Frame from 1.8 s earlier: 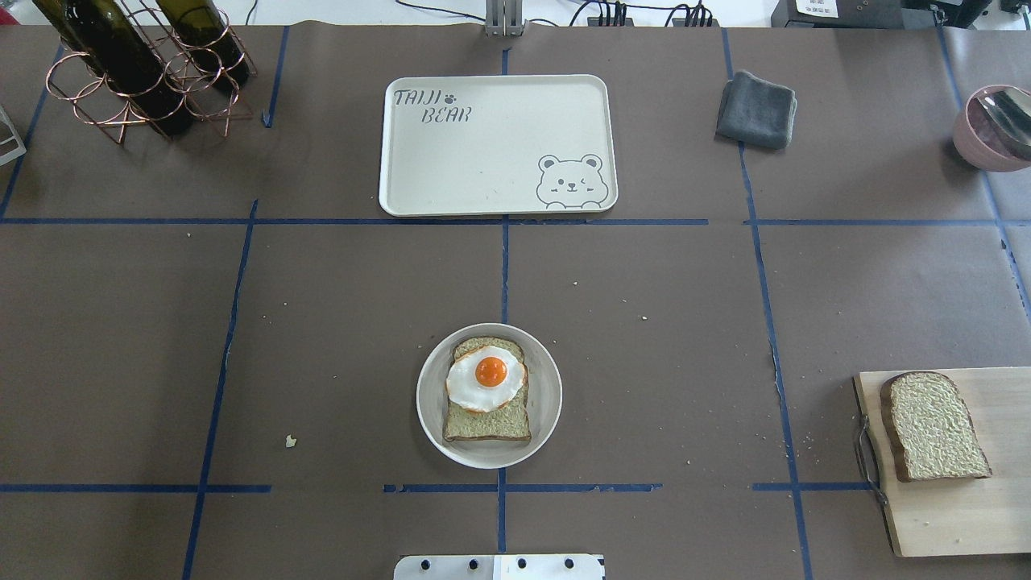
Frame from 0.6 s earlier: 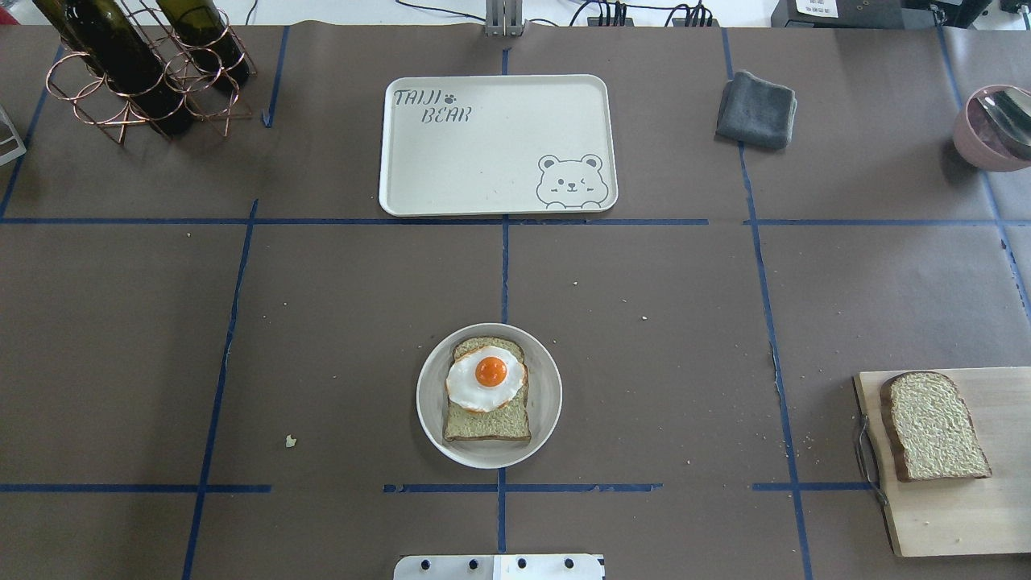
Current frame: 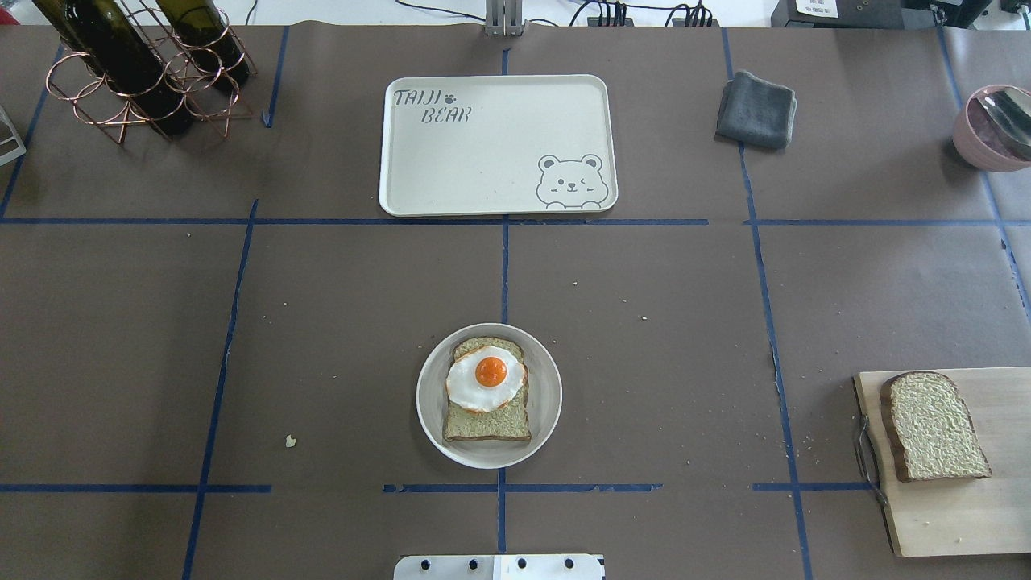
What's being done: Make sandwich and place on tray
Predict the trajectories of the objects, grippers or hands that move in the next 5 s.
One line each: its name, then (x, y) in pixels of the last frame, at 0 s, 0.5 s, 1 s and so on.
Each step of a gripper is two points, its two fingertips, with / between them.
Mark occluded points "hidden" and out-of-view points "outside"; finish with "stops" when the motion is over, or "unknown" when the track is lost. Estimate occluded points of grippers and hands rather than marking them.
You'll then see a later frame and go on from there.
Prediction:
bread slice with dark crust: (934, 427) (934, 427) (934, 427) (934, 427) (934, 427) (934, 427) (934, 427) (934, 427) (921, 431) (842, 409) (755, 383)
robot's right gripper: outside (1004, 381)/outside (970, 398)/(1011, 390) (951, 406)/(984, 398) (946, 407)/(970, 402) (949, 410)/(971, 406) (946, 411)/(966, 407) (954, 409)/(956, 409) (948, 412)/(950, 411) (939, 404)/(940, 404) (860, 362)/(861, 362)

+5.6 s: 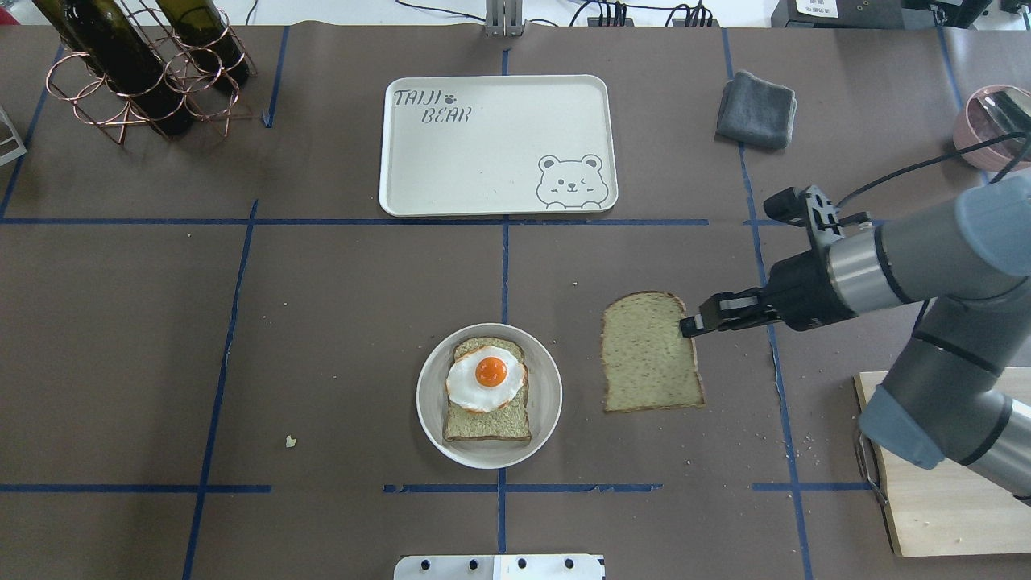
bread slice with dark crust: (651, 353) (581, 363) (511, 373) (486, 374) stops
robot's left gripper: outside outside outside outside outside outside outside outside (115, 212)/(160, 231) (286, 302)/(339, 304) (380, 352)/(422, 349)
robot's right gripper: (684, 329)/(685, 329) (560, 339)/(561, 339) (528, 354)/(530, 354) (515, 352)/(517, 352) (514, 355)/(519, 355) (545, 312)/(588, 314) (665, 265)/(717, 263) (852, 251)/(900, 235) outside outside outside

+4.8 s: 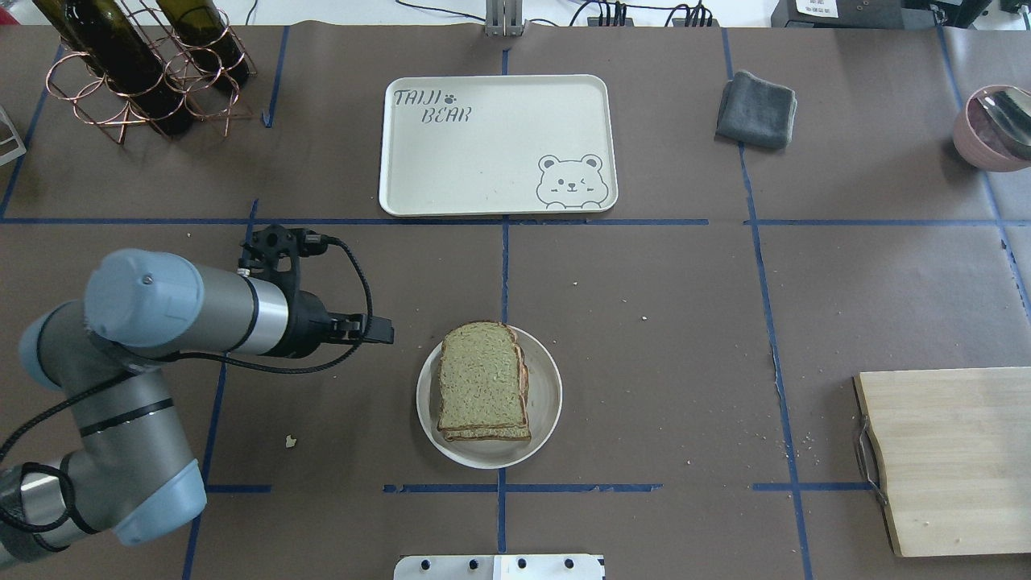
bread slice with dark crust: (482, 377) (482, 377) (482, 377) (486, 377) (480, 326) (468, 248) (481, 136) (500, 113) (505, 119) stops
round white plate: (490, 396) (490, 396) (490, 396) (494, 396) (488, 346) (476, 268) (486, 156) (503, 131) stops
bread slice: (487, 392) (487, 392) (487, 392) (491, 390) (485, 341) (472, 265) (484, 153) (501, 129) (508, 132) stops
fried egg: (487, 379) (487, 379) (487, 379) (491, 379) (486, 329) (474, 252) hidden hidden hidden hidden hidden
robot's left gripper: (338, 333)/(389, 333) (400, 365)/(434, 362) (414, 383)/(439, 381) (429, 390)/(437, 390) (432, 373)/(434, 373) (409, 270)/(412, 270) (425, 152)/(427, 151) (445, 131)/(448, 130) (440, 132)/(463, 127) (388, 128)/(440, 123) (206, 131)/(266, 146)

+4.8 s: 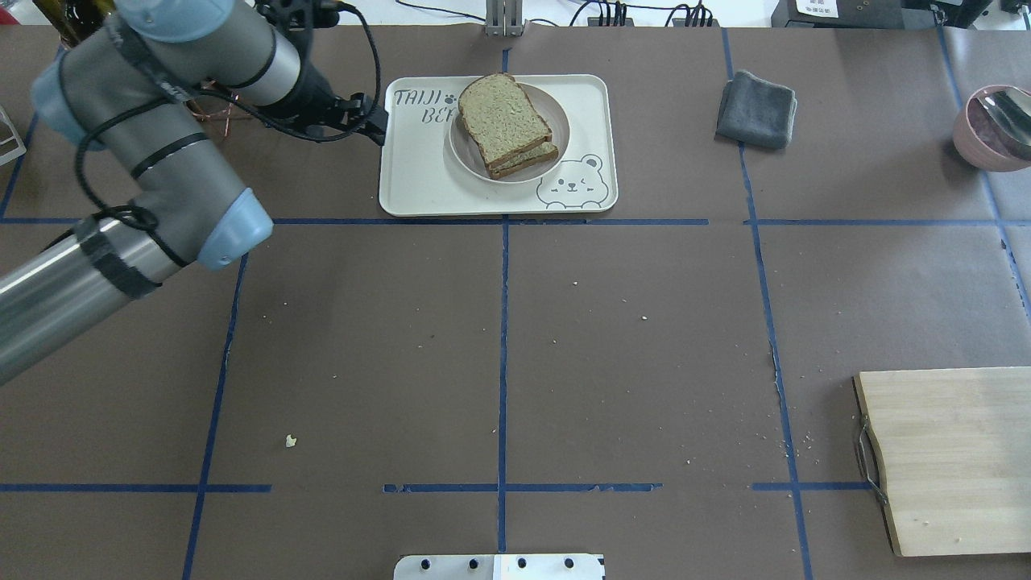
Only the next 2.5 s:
robot's left gripper: (318, 136)/(375, 139) (43, 115)/(109, 143) outside outside outside outside

